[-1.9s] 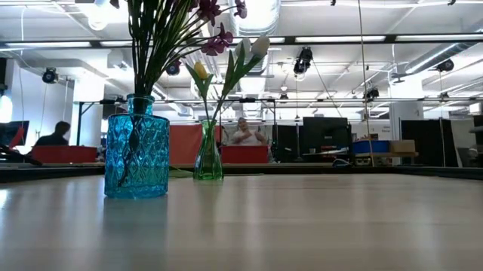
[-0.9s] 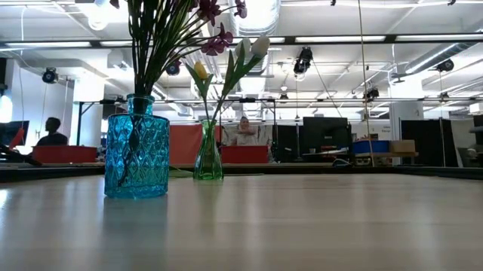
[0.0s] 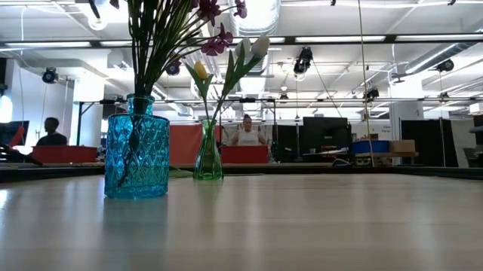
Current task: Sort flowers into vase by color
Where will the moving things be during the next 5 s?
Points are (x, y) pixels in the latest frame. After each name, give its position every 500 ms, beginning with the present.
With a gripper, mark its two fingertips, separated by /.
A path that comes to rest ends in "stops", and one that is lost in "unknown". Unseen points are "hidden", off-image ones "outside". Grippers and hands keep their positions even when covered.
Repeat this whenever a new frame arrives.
purple flower stem: (93, 6) (108, 26) (118, 30) (109, 34) (108, 37) (114, 41) (114, 42) (113, 39) (118, 41) stops
robot's right gripper: outside outside/(249, 8) (220, 4)/(244, 37) (158, 100)/(193, 120) (141, 160)/(179, 157) (132, 159)/(169, 160) (132, 159)/(168, 160) (132, 160)/(168, 161) (133, 165)/(169, 166) (129, 157)/(166, 159) (122, 149)/(161, 152)

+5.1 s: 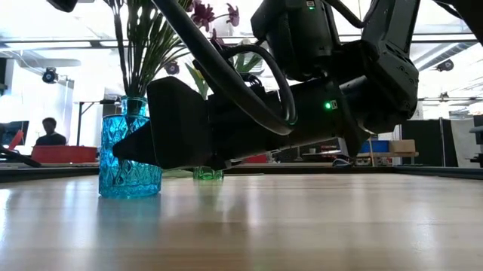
purple flower stem: (121, 44) (121, 45) (121, 48) (121, 56) (122, 63) (122, 61) (120, 60) stops
robot's left gripper: outside outside (132, 14)/(132, 14) (135, 40)/(135, 40) (136, 52)/(136, 52) (133, 40)/(132, 32) (120, 17)/(114, 6) (94, 6)/outside outside outside outside
robot's right gripper: (122, 149)/(161, 152) (122, 150)/(161, 153) (122, 153)/(161, 155) (122, 153)/(161, 155) (122, 153)/(161, 155) (124, 149)/(162, 152) (139, 155)/(175, 153) (158, 149)/(191, 147) (245, 122)/(258, 119) (301, 71)/(307, 77) (284, 119)/(290, 119)

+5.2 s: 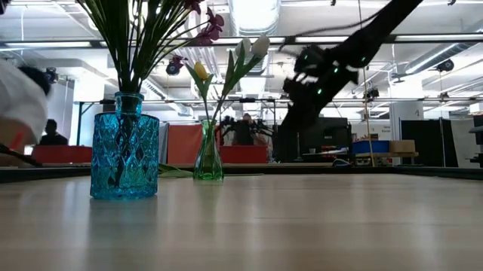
yellow tulip: (189, 172) (189, 172) (189, 172) (227, 168) (274, 164) (325, 170) (339, 175) (343, 177) (342, 177) (342, 148) (350, 70)
robot's right gripper: (278, 129)/(283, 131) (256, 157)/(259, 157) (254, 176)/(257, 175) (278, 170)/(278, 170) (347, 139)/(347, 139) (433, 148)/(433, 148) (397, 142)/(405, 145) (332, 147)/(343, 150) (339, 187)/(347, 185) (358, 168)/(358, 168) (351, 74)/(351, 74)

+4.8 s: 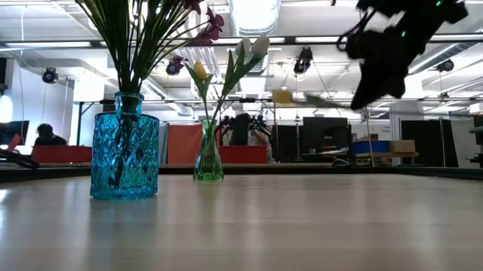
yellow tulip: (346, 105) (365, 34) (384, 7) hidden hidden hidden hidden hidden hidden (201, 42) (204, 43)
robot's left gripper: outside outside outside outside outside outside outside outside (198, 10)/(198, 10) (206, 22)/(206, 22) (211, 34)/(211, 34)
robot's right gripper: (352, 112)/(352, 112) (354, 16)/(354, 16) outside outside outside outside outside outside/(307, 2) (311, 14)/(313, 27) (309, 19)/(311, 31) (310, 20)/(312, 33)

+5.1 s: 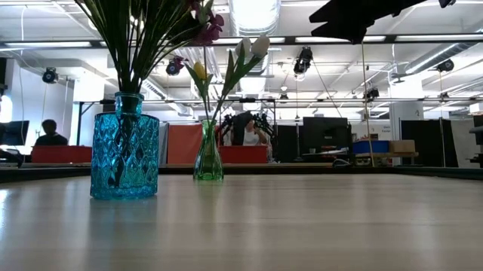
yellow tulip: (205, 44) (206, 51) (206, 58) (203, 74) (205, 95) (211, 107) stops
robot's left gripper: (211, 37)/(211, 37) (210, 45)/(210, 45) (214, 56)/(214, 56) (209, 60)/(210, 57) (178, 40)/(180, 35) outside outside outside outside outside (76, 48)/(76, 48)
robot's right gripper: (310, 20)/(312, 33) (310, 20)/(312, 33) (309, 20)/(312, 33) (309, 20)/(312, 33) (309, 18)/(311, 31) (319, 3)/(316, 19) outside outside outside outside outside

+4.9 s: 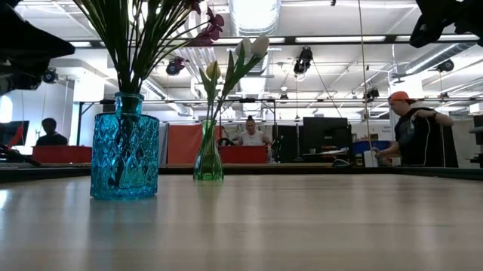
robot's left gripper: (70, 47)/(70, 47) (100, 57)/(100, 57) (105, 68)/(105, 68) (103, 74)/(103, 74) (109, 76)/(109, 76) (111, 72)/(111, 72) (112, 68)/(112, 68) (108, 63)/(108, 63) (110, 73)/(110, 73) (110, 80)/(110, 80) (110, 82)/(110, 82)
robot's right gripper: outside (388, 9)/(385, 12) (379, 26)/(378, 28) (380, 25)/(379, 26) (381, 27)/(380, 28) (391, 17)/(389, 19) (391, 20)/(389, 22) (383, 43)/(381, 44) (383, 47)/(381, 48) stops

